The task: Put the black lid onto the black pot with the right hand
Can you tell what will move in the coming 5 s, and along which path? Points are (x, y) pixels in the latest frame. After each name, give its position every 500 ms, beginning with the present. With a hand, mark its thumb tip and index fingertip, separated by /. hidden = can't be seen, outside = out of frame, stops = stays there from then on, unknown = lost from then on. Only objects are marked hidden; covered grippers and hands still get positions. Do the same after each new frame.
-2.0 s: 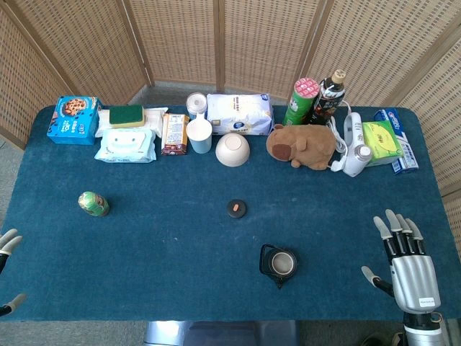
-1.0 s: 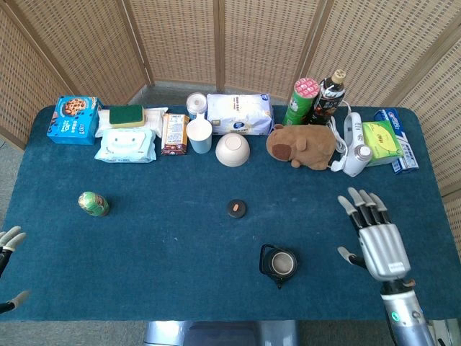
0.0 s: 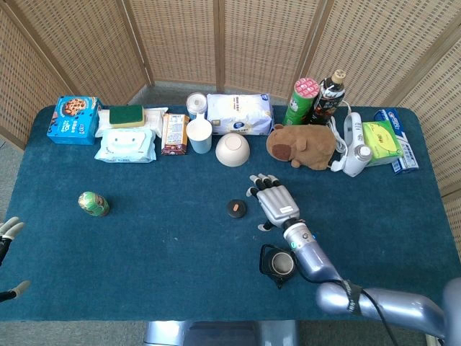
black round lid: (236, 208) (236, 208) (236, 208) (236, 208) (236, 208) (236, 208) (236, 209) (236, 210) (234, 207) (250, 200) (292, 204)
left hand: (29, 283)/(24, 224) (28, 281)/(21, 222) (26, 280)/(19, 221) (25, 280)/(19, 221) (24, 279)/(16, 221) (24, 280)/(17, 221) (23, 279)/(14, 221) (24, 280)/(15, 221) (25, 280)/(17, 221) (28, 280)/(21, 222) (33, 282)/(29, 223)
right hand: (259, 226)/(248, 195) (243, 226)/(233, 196) (243, 223)/(235, 193) (242, 223)/(234, 193) (241, 220)/(232, 191) (243, 221)/(234, 192) (241, 223)/(232, 195) (239, 222)/(233, 199) (236, 219)/(230, 197) (253, 213)/(246, 188) (295, 217)/(288, 192)

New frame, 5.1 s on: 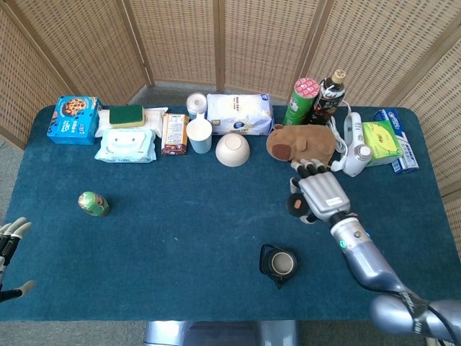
black round lid: (298, 205) (314, 237) (297, 256) (285, 263) stops
right hand: (301, 218)/(294, 192) (319, 250)/(308, 224) (303, 269)/(290, 245) (291, 275)/(278, 252) (290, 275)/(277, 252) (292, 274)/(279, 251) (296, 273)/(280, 246) (301, 269)/(282, 232) (294, 265)/(274, 226) (291, 262)/(273, 224) (292, 261)/(274, 223)

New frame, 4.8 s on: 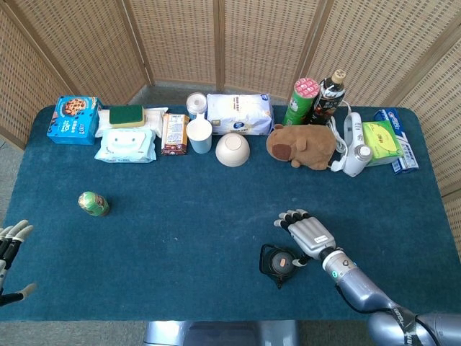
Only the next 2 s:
right hand: (294, 262)/(275, 224) (290, 259)/(272, 221) (291, 257)/(273, 219) (305, 243)/(287, 203) (346, 234)/(338, 192)

